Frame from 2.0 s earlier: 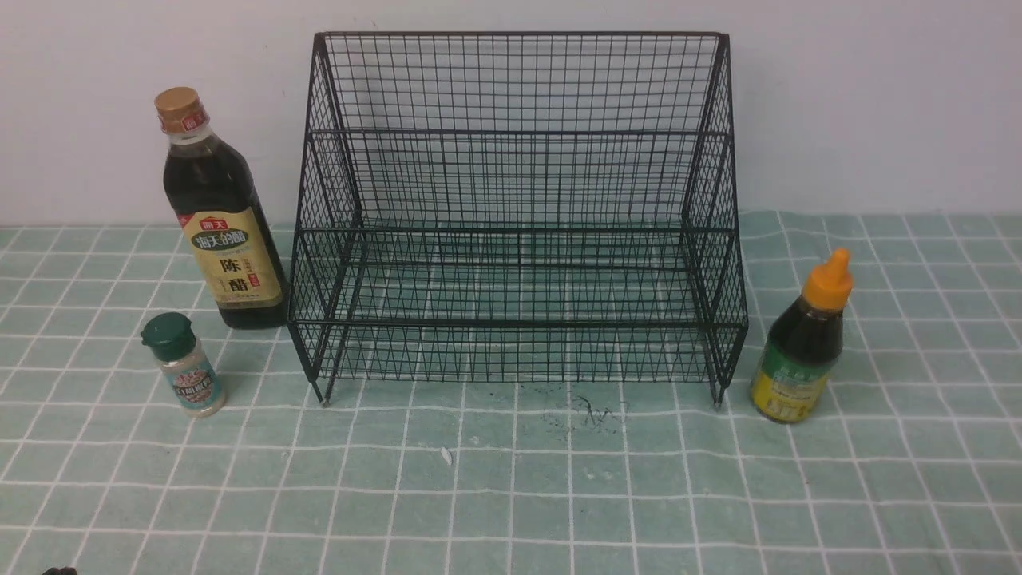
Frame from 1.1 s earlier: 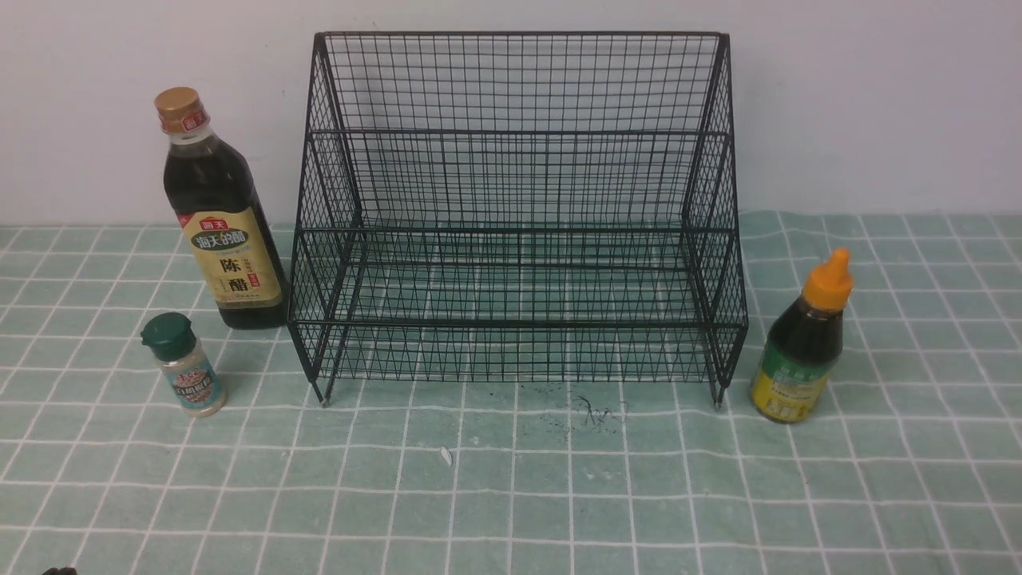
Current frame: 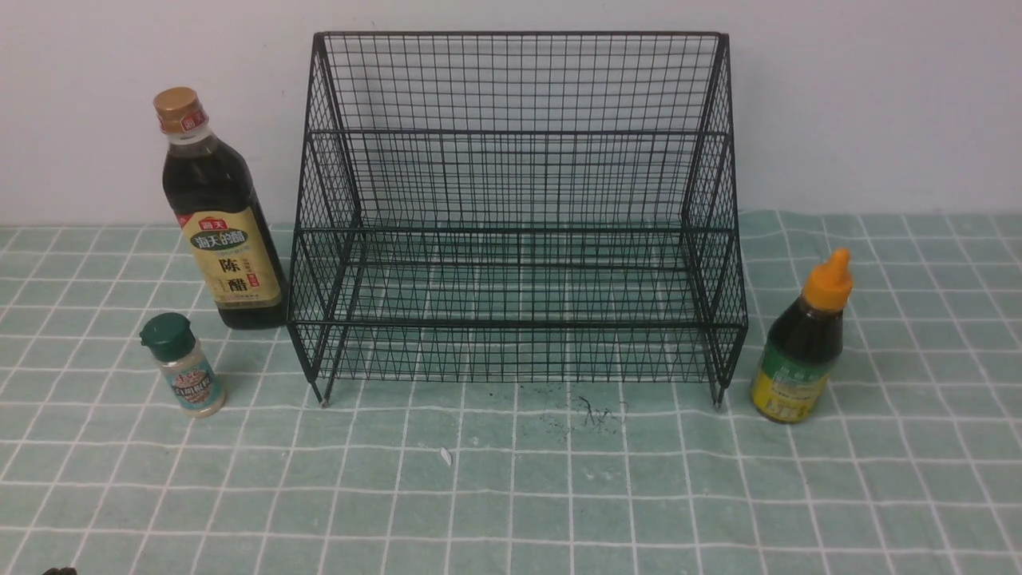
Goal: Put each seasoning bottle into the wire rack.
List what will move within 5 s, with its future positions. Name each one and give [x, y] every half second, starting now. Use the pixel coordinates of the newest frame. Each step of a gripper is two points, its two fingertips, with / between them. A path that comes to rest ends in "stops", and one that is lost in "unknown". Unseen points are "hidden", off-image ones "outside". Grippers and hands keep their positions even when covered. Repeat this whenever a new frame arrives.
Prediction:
orange-capped sauce bottle: [802, 343] [802, 343] [802, 343] [800, 300] [740, 223] [677, 246] [664, 279] stops
right gripper: outside [899, 211]/[969, 216] [794, 294]/[878, 287] [799, 243]/[865, 240] [742, 156]/[807, 150] [663, 186]/[729, 174] [639, 227]/[712, 213] outside outside outside outside

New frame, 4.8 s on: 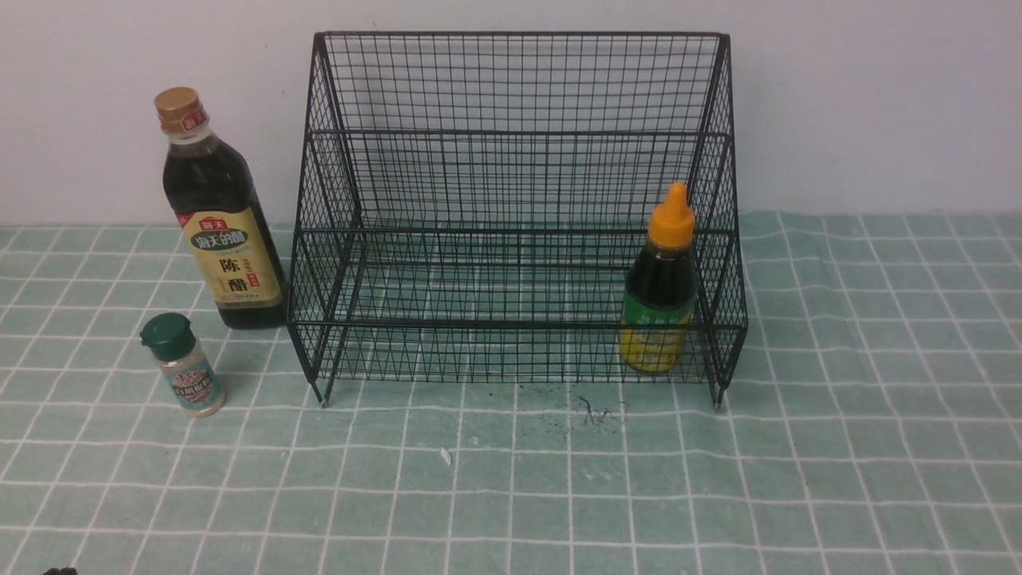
small green-capped shaker: [184, 366] [184, 366] [184, 366] [184, 366] [184, 366] [184, 366] [184, 366] [184, 366] [184, 366] [161, 380] [176, 339]
left gripper: outside outside outside outside outside outside outside [123, 364]/[162, 352] [119, 337]/[190, 332] [114, 358]/[184, 360] [135, 317]/[196, 319]

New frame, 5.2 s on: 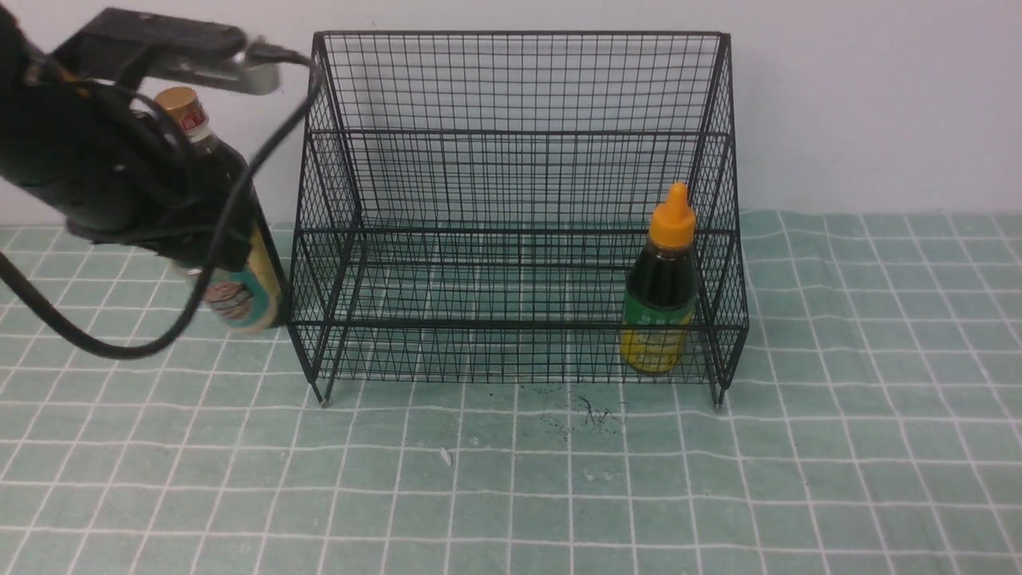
small green-capped shaker: [227, 278] [358, 257] [370, 311] stops
tall dark vinegar bottle: [220, 216] [220, 216] [220, 216] [220, 216] [220, 216] [220, 216] [213, 200] [178, 124] [180, 61] [310, 69] [359, 141]
left gripper: [182, 260]/[241, 260] [329, 240]/[386, 243] [340, 294]/[399, 299] [316, 219]/[370, 235] [58, 86]/[77, 80] [122, 89]/[198, 95] [152, 133]/[219, 136] outside outside outside [326, 38]/[383, 35]

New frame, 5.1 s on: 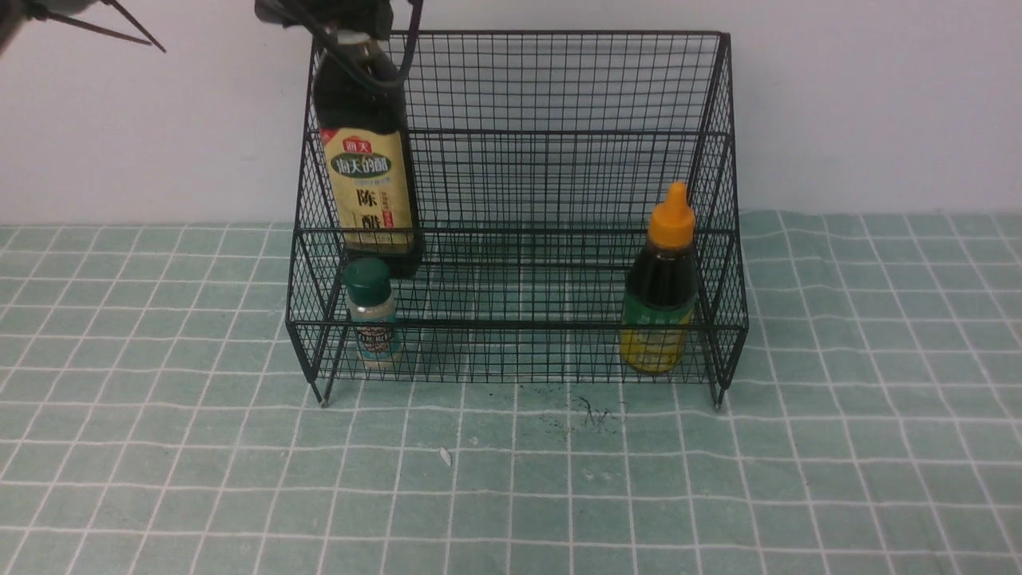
tall dark vinegar bottle: [366, 150] [377, 182] stops
left gripper: [326, 38]/[383, 35] [332, 80]/[390, 81] outside outside [56, 442]/[70, 307] [28, 510]/[45, 411] outside outside outside outside outside

